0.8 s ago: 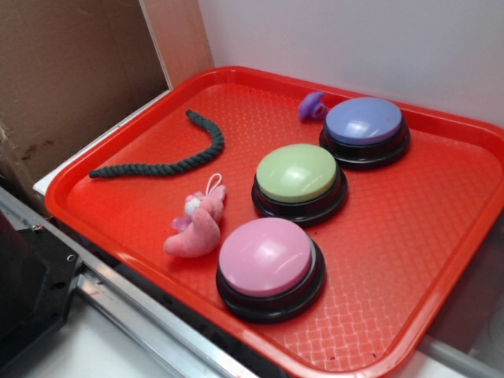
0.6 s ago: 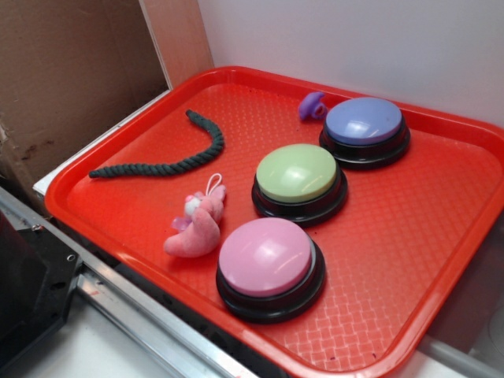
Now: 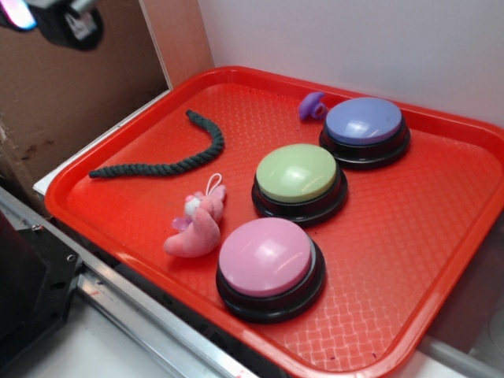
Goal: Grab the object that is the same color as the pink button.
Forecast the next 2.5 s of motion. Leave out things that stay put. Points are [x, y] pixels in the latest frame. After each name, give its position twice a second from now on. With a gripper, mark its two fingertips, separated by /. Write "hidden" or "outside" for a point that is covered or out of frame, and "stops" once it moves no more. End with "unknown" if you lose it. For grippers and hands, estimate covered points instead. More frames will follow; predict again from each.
pink plush toy: [198, 224] [198, 224] [198, 224] [198, 224] [191, 225] [166, 187]
robot's right gripper: [37, 24]/[85, 35] [134, 130]/[200, 137] [163, 183]/[230, 177] [170, 217]/[234, 205] [184, 231]/[239, 222] [174, 193]/[209, 194]

